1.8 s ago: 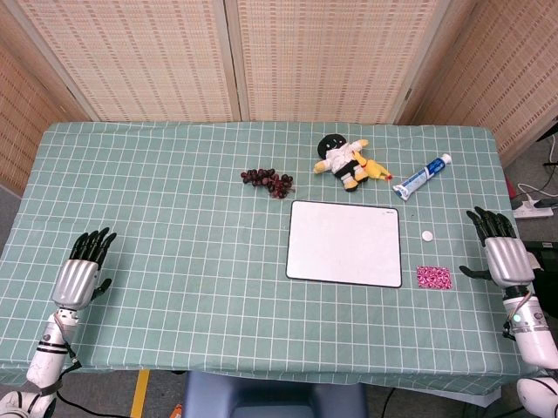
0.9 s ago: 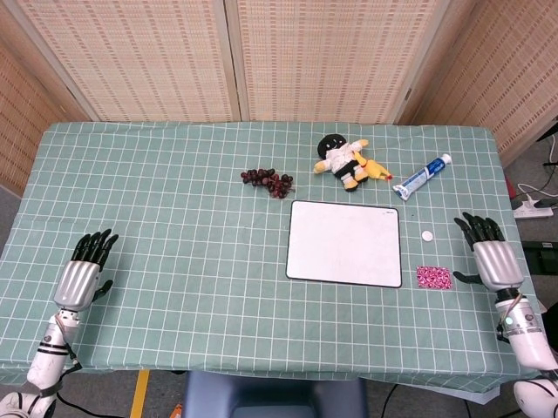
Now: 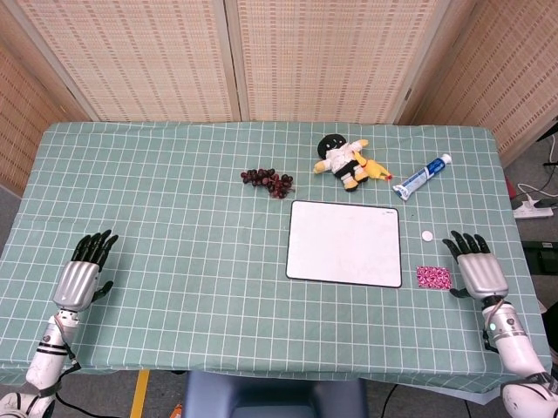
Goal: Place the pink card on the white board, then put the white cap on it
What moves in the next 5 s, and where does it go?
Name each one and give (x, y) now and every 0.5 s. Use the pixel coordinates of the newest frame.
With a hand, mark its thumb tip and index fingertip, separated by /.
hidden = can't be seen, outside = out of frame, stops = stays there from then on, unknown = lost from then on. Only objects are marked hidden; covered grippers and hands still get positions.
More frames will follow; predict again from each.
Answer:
pink patterned card: (434, 278) (434, 278) (434, 278) (434, 278) (434, 278) (434, 278) (434, 277) (432, 278) (416, 263) (383, 243) (360, 237)
right robot hand: (450, 290)/(442, 240) (445, 292)/(437, 243) (441, 291)/(436, 249) (440, 291)/(436, 257) (439, 291)/(437, 262) (439, 290)/(438, 264) (438, 290)/(437, 264) (437, 291)/(436, 267) (422, 276)/(421, 252) (389, 255)/(387, 231) (365, 250)/(363, 226)

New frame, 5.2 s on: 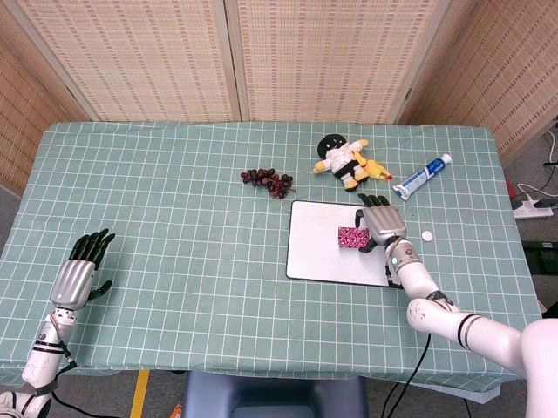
white round cap: (427, 236) (427, 236) (427, 236) (427, 236) (427, 236) (427, 236) (427, 236) (427, 236) (427, 236) (422, 235) (395, 234)
right robot hand: (359, 250)/(357, 226) (366, 247)/(360, 213) (415, 242)/(415, 214) (431, 242)/(433, 221) (431, 243)/(433, 225) (428, 244)/(430, 226) (427, 244)/(428, 227) (425, 244)/(427, 228) (425, 244)/(427, 229) (420, 243)/(421, 229) (398, 243)/(394, 228)

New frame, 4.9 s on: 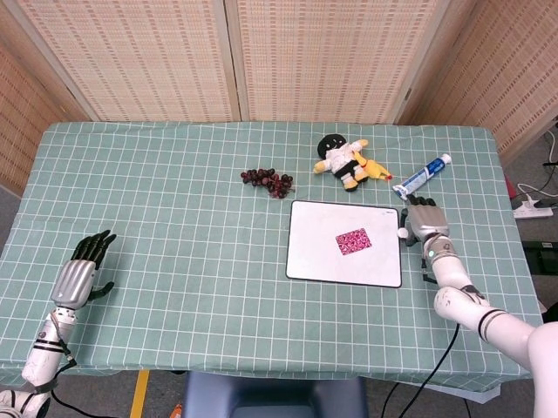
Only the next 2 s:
white round cap: (403, 233) (366, 239) (360, 240) stops
right robot hand: (406, 242)/(402, 227) (365, 246)/(364, 233) (360, 248)/(358, 233) (359, 252)/(354, 229) (367, 247)/(361, 218)

